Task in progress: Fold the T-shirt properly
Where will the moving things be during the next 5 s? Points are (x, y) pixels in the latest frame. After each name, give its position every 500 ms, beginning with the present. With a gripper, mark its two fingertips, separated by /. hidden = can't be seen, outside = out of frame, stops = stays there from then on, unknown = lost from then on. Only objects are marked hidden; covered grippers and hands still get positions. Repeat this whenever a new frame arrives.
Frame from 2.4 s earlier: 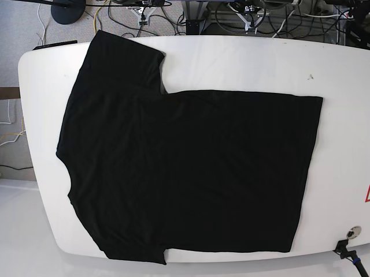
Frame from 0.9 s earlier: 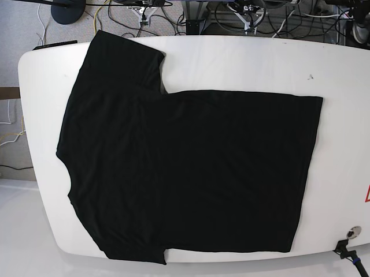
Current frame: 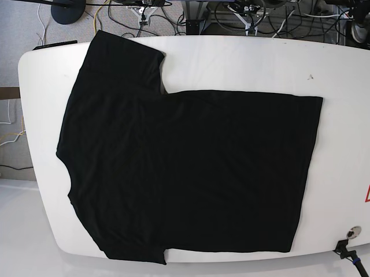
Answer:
robot's left gripper: (245, 15)/(245, 15) (245, 14)/(245, 14) (246, 12)/(246, 12) outside outside outside (260, 5)/(259, 5) (257, 19)/(256, 18) (255, 34)/(254, 33) (258, 46)/(257, 45) (269, 53)/(253, 42)
robot's right gripper: (149, 4)/(149, 4) (148, 3)/(148, 3) (148, 1)/(147, 1) outside outside outside outside (49, 27)/(49, 27) (66, 61)/(66, 61) (55, 78)/(55, 78) (50, 81)/(48, 81)

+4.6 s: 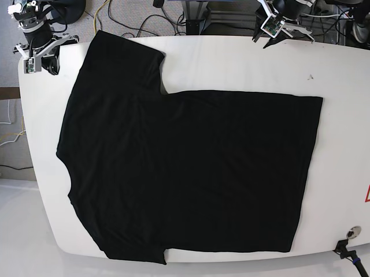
robot's left gripper: (263, 49)/(255, 43) (269, 52)/(253, 42) (271, 55)/(254, 44) (282, 62)/(265, 52) (300, 76)/(282, 66) (300, 78)/(283, 69) (303, 84)/(284, 75) (348, 99)/(335, 100) (333, 95)/(323, 98) (329, 104)/(320, 107) (318, 109)/(318, 109)
robot's right gripper: (54, 77)/(54, 77) (52, 82)/(48, 83) (57, 87)/(47, 85) (61, 83)/(52, 79) (69, 88)/(63, 84) (97, 80)/(91, 77) (106, 73)/(105, 73) stops

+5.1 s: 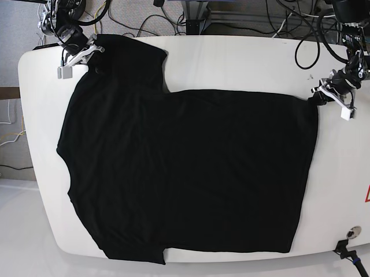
black T-shirt: (180, 160) (179, 157) (180, 156) (180, 155) (180, 155) (179, 155) (179, 155) (179, 155) (179, 155) (179, 155) (179, 143)
robot's left gripper: (317, 107)/(317, 107) (315, 103)/(315, 103) (321, 99)/(320, 99) (327, 93)/(314, 95) (328, 90)/(315, 91) (338, 97)/(324, 99) (331, 99)/(318, 101) (322, 101)/(309, 102) (314, 101)/(306, 102) (307, 104)/(307, 104) (297, 80)/(297, 80)
robot's right gripper: (105, 74)/(105, 74) (103, 70)/(103, 69) (104, 66)/(104, 66) (105, 64)/(104, 64) (100, 72)/(100, 72) (100, 72)/(100, 72) (100, 72)/(100, 72) (100, 72)/(100, 72) (100, 72)/(100, 72) (100, 73)/(100, 73) (104, 55)/(104, 55)

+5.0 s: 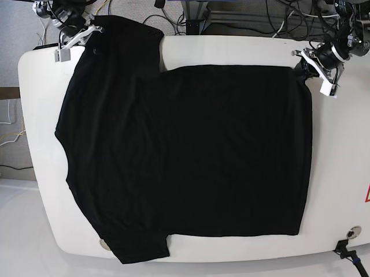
black T-shirt: (179, 143) (178, 145) (179, 156) (180, 166) stops
robot's left gripper: (297, 80)/(297, 80) (312, 106)/(312, 106) (314, 121)/(314, 121) (314, 129)/(314, 129) (315, 129)/(315, 130) (318, 126)/(305, 129) (330, 162)/(306, 160) (325, 144)/(300, 139) (318, 137)/(293, 126) (321, 133)/(295, 121) (322, 118)/(298, 110)
robot's right gripper: (104, 55)/(104, 55) (97, 76)/(97, 76) (86, 105)/(86, 105) (80, 137)/(80, 137) (97, 140)/(96, 140) (100, 142)/(92, 140) (87, 136)/(65, 138) (96, 113)/(72, 116) (79, 109)/(55, 111) (75, 110)/(57, 110) (68, 111)/(66, 111)

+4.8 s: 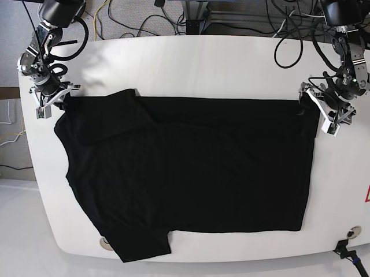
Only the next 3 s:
black T-shirt: (180, 164) (180, 164) (181, 148) (181, 132) (182, 119) (187, 117) (187, 117)
robot's left gripper: (323, 126)/(298, 117) (321, 119)/(297, 112) (309, 110)/(308, 109) (309, 61)/(308, 60) (309, 60)/(308, 59) (333, 76)/(312, 63) (330, 111)/(308, 100)
robot's right gripper: (68, 111)/(66, 111) (68, 111)/(66, 111) (76, 102)/(74, 102) (64, 56)/(62, 57) (67, 57)/(65, 57) (74, 60)/(55, 64) (80, 93)/(61, 97)

